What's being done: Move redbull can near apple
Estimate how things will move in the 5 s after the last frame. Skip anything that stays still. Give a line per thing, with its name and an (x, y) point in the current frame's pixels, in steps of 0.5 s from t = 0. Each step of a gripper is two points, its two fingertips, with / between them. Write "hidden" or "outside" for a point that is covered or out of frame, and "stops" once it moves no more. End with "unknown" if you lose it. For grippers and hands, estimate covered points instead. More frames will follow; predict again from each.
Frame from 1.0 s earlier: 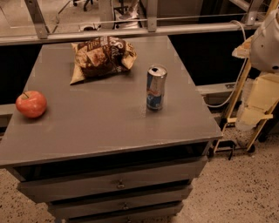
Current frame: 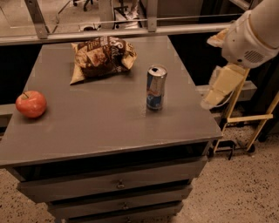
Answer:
Red Bull can: (156, 88) (156, 88) (156, 88) (156, 88) (156, 88) (156, 88) (156, 88) (156, 88) (156, 89) (135, 68) (115, 47)
robot gripper: (205, 106)/(208, 41) (179, 84)/(188, 23) (175, 88)/(186, 30) (170, 92)/(183, 38) (164, 91)/(179, 40) (155, 97)/(169, 49) (150, 97)/(162, 57) (148, 93)/(158, 66) (146, 88)/(153, 74) (123, 67)/(133, 51) (100, 45)/(112, 29)

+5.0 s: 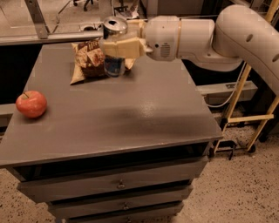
Red Bull can: (115, 47) (93, 49) (71, 51) (66, 67) (64, 78) (59, 83) (54, 87) (51, 90) stops
robot gripper: (100, 45)/(112, 29) (77, 48)/(88, 30) (53, 51)/(65, 31) (50, 67)/(61, 48) (48, 78)/(58, 61) (42, 83)/(53, 66) (37, 87)/(48, 72) (37, 92)/(53, 70) (48, 98)/(76, 54) (69, 90)/(97, 42) (88, 85)/(119, 35)

